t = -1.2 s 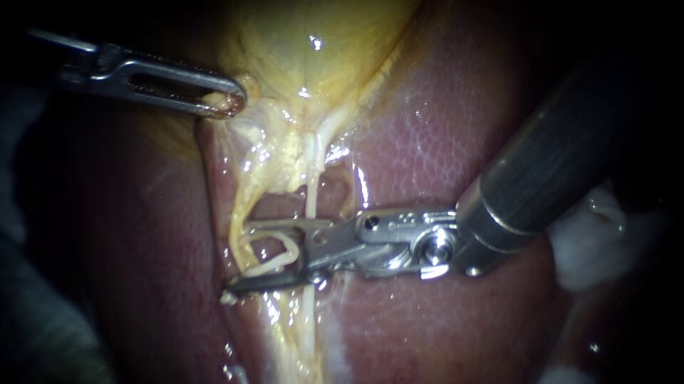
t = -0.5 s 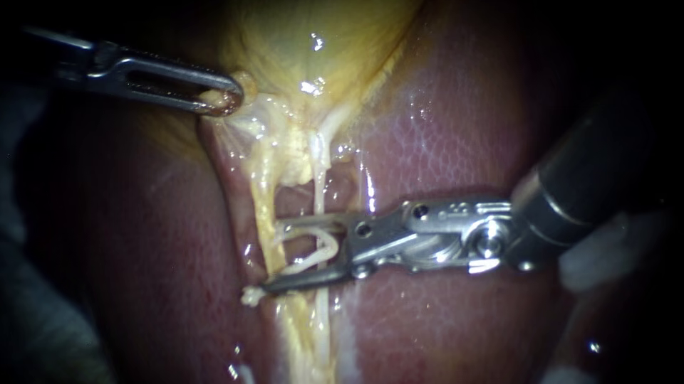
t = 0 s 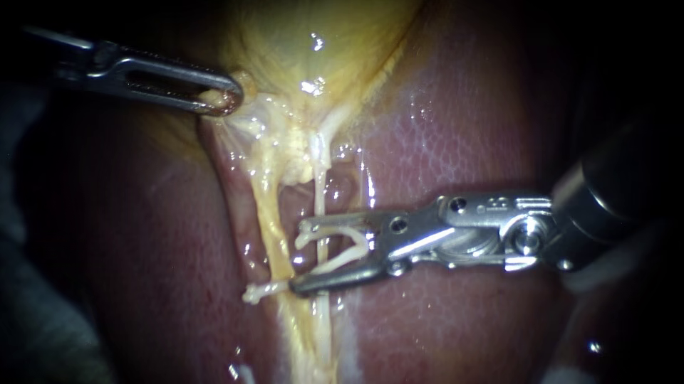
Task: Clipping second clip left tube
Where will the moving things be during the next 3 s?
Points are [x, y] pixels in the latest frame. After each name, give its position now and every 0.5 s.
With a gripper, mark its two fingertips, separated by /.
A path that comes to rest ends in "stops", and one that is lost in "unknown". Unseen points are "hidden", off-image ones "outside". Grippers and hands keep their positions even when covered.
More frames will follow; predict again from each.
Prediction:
white surgical clip: [318, 258] [315, 266] [308, 267] [295, 267] [272, 273] [265, 281] [263, 284]
right gripper: [299, 226]/[289, 286] [296, 241]/[288, 295] [292, 248]/[287, 293] [271, 246]/[264, 288] [239, 255]/[235, 299] [232, 264]/[229, 310] [228, 270]/[225, 301]

